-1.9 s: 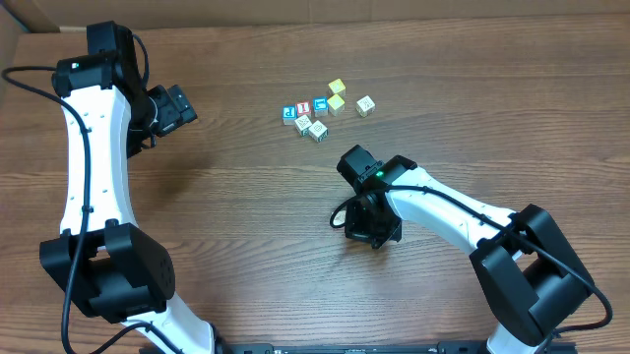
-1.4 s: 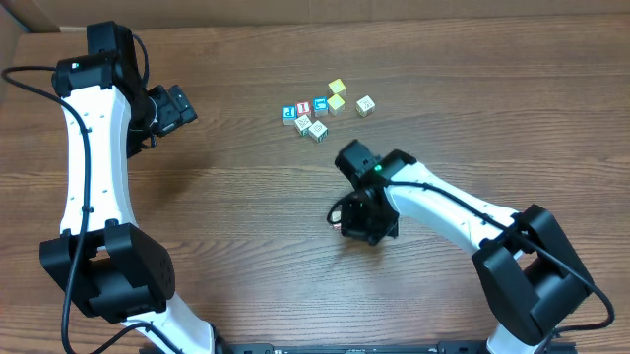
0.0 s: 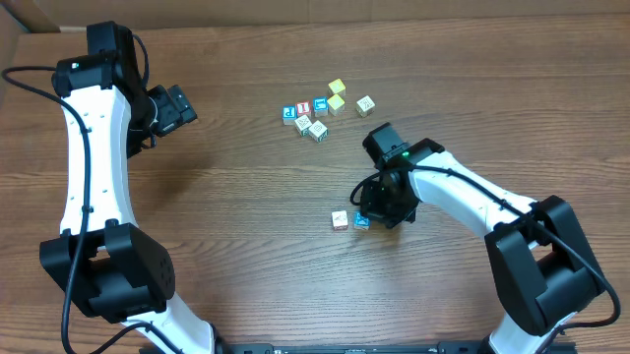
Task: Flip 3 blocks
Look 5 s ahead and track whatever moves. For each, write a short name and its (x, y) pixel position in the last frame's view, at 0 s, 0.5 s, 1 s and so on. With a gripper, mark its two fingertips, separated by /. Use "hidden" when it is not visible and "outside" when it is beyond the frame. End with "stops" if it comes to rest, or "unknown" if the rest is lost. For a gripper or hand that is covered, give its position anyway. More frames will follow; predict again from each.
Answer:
robot's right gripper: (373, 220)/(373, 220) (365, 217)/(365, 217) (361, 218)/(361, 218) (367, 219)/(369, 219) (350, 150)/(352, 150) (329, 189)/(331, 189) (334, 203)/(336, 203) (336, 209)/(338, 209) (332, 205)/(333, 204) (333, 207)/(335, 207) (303, 106)/(342, 104)

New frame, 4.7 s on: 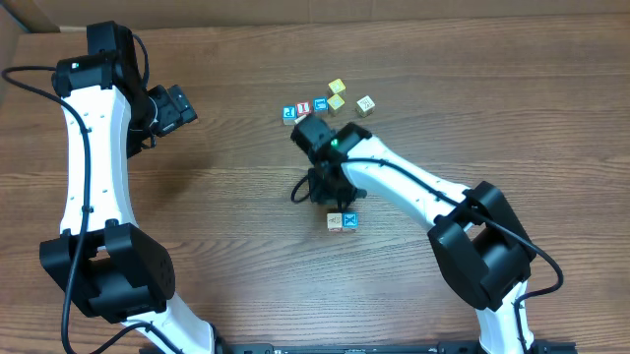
white block with green and red faces: hidden (318, 131) (318, 131) (318, 131) hidden hidden (314, 150) (310, 179) hidden hidden hidden
robot's right gripper: (328, 197)/(337, 196) (311, 58)/(358, 56) (314, 111)/(351, 104) (308, 120)/(340, 112) (307, 142)/(324, 136) (315, 140)/(326, 136) (317, 143)/(328, 140) (303, 177)/(314, 176) (326, 186)/(338, 185) (348, 152)/(360, 151) (345, 166)/(355, 164)

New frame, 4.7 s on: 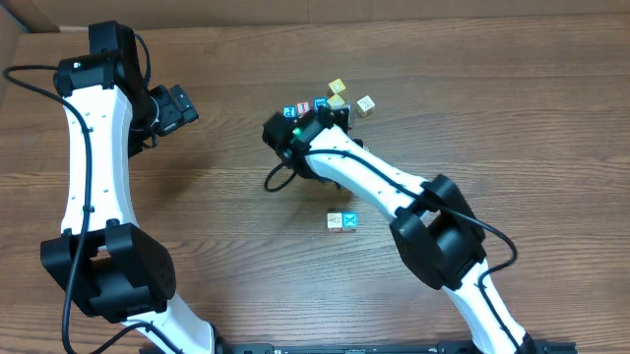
white block with green and red faces: (362, 149) hidden hidden hidden (340, 172) (340, 173) (342, 174) (342, 174) (351, 166) (366, 180) (374, 185)
robot's right gripper: (354, 160)/(364, 159) (332, 175)/(353, 172) (310, 160)/(343, 152) (340, 166)/(371, 158) (330, 173)/(350, 163) (330, 169)/(342, 164) (330, 174)/(350, 168) (334, 176)/(351, 170) (346, 166)/(357, 164) (365, 196)/(378, 194) (367, 176)/(387, 174)

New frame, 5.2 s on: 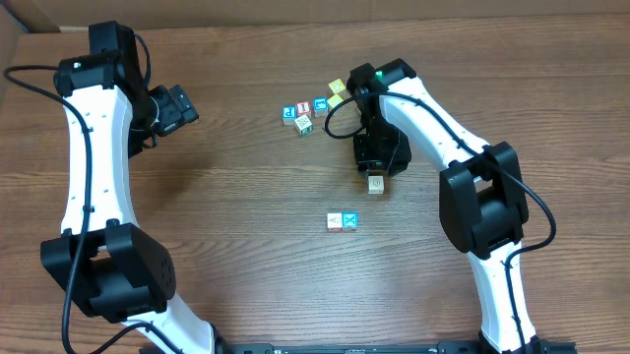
white block with green and red faces: (375, 185) (375, 185) hidden hidden hidden hidden (327, 140) hidden hidden (313, 188) (288, 228)
robot's right gripper: (367, 179)/(388, 177) (362, 174)/(373, 173) (313, 153)/(332, 151) (294, 169)/(328, 163) (302, 139)/(337, 135) (314, 131)/(344, 126) (308, 136)/(334, 129) (318, 141)/(336, 135) (321, 140)/(334, 137) (303, 195)/(319, 193) (294, 224)/(311, 220)

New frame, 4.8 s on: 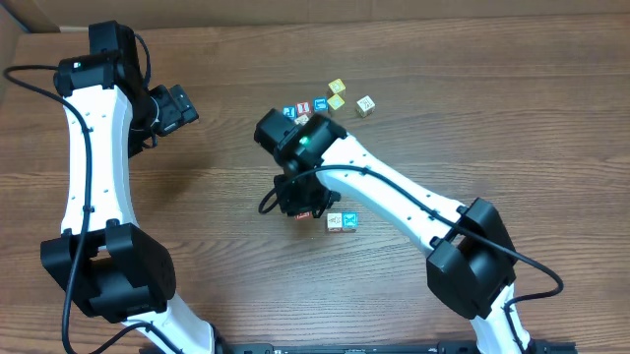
white block with green and red faces: (301, 211) (263, 261) (263, 261) hidden (266, 259) hidden hidden hidden hidden hidden hidden
robot's right gripper: (294, 213)/(310, 209) (286, 227)/(317, 218) (264, 238)/(294, 226) (257, 264)/(285, 244) (279, 246)/(306, 229) (261, 269)/(285, 250) (255, 270)/(270, 255) (265, 259)/(278, 247) (288, 232)/(301, 224) (287, 232)/(301, 224) (293, 229)/(306, 223)

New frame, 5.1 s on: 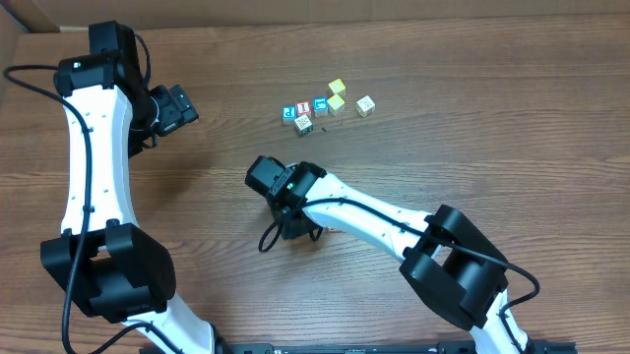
robot's right gripper: (297, 225)/(311, 219) (305, 221)/(321, 217) (307, 223)/(322, 219) (291, 215)/(315, 208) (321, 165)/(322, 165) (325, 175)/(325, 175) (327, 194)/(327, 194) (315, 205)/(315, 205) (326, 194)/(326, 194) (328, 195)/(328, 195) (328, 199)/(328, 199)

